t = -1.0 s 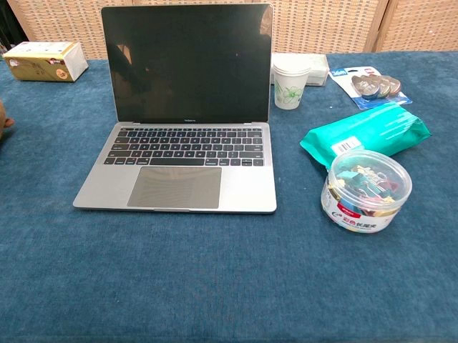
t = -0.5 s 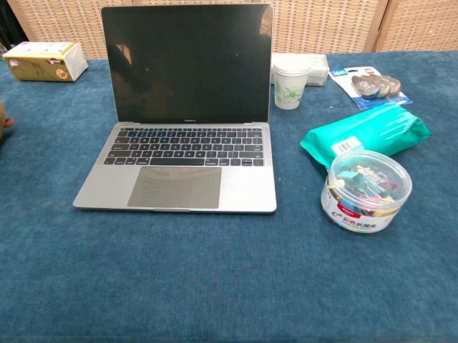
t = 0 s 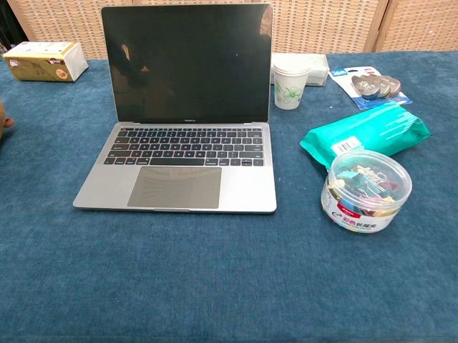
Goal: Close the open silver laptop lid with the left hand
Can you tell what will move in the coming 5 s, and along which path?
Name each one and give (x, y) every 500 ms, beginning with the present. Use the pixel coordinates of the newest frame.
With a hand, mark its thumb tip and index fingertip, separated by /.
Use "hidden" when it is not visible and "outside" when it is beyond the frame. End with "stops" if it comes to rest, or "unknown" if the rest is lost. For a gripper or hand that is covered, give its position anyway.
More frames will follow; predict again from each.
black five-fingered robot hand: outside outside outside (48, 10)/(71, 0) (117, 20)/(142, 0) (127, 30)/(153, 0) (134, 36)/(160, 0) (135, 34)/(162, 0) (147, 41)/(173, 0) (160, 45)/(184, 0) (162, 48)/(186, 5)

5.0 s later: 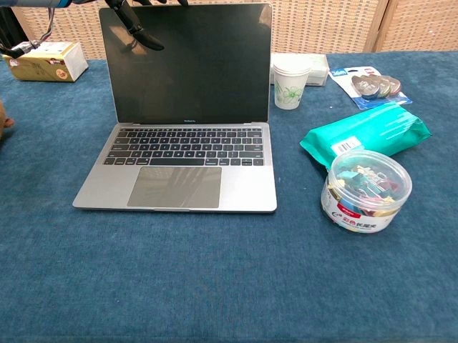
silver laptop: (181, 110) (181, 109) (182, 109) (181, 111) (180, 117) (180, 131) (179, 151) (178, 167) (177, 170) stops
black five-fingered robot hand: (162, 48)/(186, 5) (158, 49)/(184, 6) (164, 48)/(191, 6) (164, 56)/(194, 13) (164, 65)/(200, 24) (165, 84)/(206, 46) (165, 116)/(206, 82) (166, 151)/(205, 116) (170, 174)/(207, 139) (167, 189)/(203, 156) (164, 204)/(202, 171)

